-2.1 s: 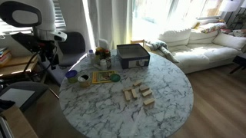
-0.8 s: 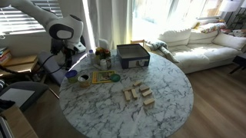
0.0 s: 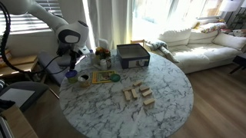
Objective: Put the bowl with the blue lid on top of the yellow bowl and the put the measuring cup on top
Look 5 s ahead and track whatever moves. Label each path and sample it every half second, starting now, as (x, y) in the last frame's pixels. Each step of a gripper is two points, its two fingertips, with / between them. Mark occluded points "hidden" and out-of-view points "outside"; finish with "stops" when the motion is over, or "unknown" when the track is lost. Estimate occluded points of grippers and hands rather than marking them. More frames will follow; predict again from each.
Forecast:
gripper: (71, 71)/(71, 64) (71, 75)/(73, 67) (73, 77)/(75, 69) (73, 77)/(75, 70) (74, 76)/(75, 69) (74, 77)/(75, 70) (74, 79)/(76, 71) (74, 79)/(75, 71) (73, 81)/(75, 73) (71, 81)/(74, 73) (69, 81)/(73, 74)

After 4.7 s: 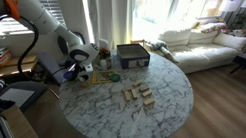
bowl with blue lid: (70, 77) (70, 77) (72, 73) (74, 67) (75, 66) (78, 69) (80, 71) (81, 73) stops
gripper: (70, 81)/(74, 74) (69, 81)/(73, 74) (70, 79)/(74, 72) (74, 71)/(78, 64) (73, 71)/(77, 63) (77, 73)/(82, 65) (77, 76)/(83, 69) (78, 77)/(85, 71) stops

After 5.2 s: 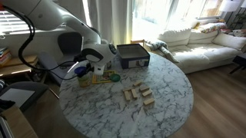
bowl with blue lid: (82, 74) (82, 74) (81, 74) (81, 74) (80, 75) (78, 77) stops
yellow bowl: (84, 81) (84, 81) (84, 81) (83, 81) (82, 82) (80, 84) stops
gripper: (79, 77)/(86, 71) (79, 77)/(86, 71) (78, 78)/(86, 71) (78, 78)/(86, 71) (78, 79)/(85, 73) (77, 85)/(85, 78) (80, 86)/(88, 79) (88, 80)/(93, 73) (85, 66)/(87, 58) (77, 60)/(74, 53) (77, 60)/(74, 54)

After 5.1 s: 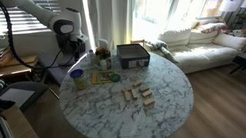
clear measuring cup: (80, 69) (80, 69) (80, 69) (80, 69) (80, 69) (80, 69) (80, 69) (80, 69) (80, 68) (81, 61) (81, 57)
gripper: (77, 61)/(74, 55) (76, 64)/(72, 59) (76, 66)/(72, 61) (78, 66)/(73, 60) (80, 69)/(76, 64) (81, 70)/(77, 65) (81, 71)/(78, 67) (81, 70)/(80, 69) (80, 68)/(80, 68) (81, 61)/(81, 61) (82, 56)/(82, 56)

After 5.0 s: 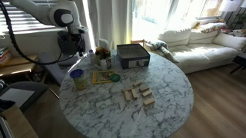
clear measuring cup: (81, 57) (81, 58) (81, 61) (80, 65) (78, 69) stops
gripper: (82, 56)/(82, 56) (82, 58)/(82, 57) (82, 60)/(82, 59) (80, 65)/(80, 65) (80, 68)/(79, 68) (79, 69)/(78, 69) (79, 69)/(79, 69) (80, 70)/(79, 70) (83, 70)/(78, 67) (85, 68)/(77, 65) (85, 65)/(76, 62)

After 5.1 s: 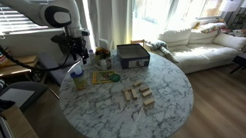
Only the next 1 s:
gripper: (85, 64)/(76, 61) (83, 55)/(73, 52) (77, 47)/(69, 44)

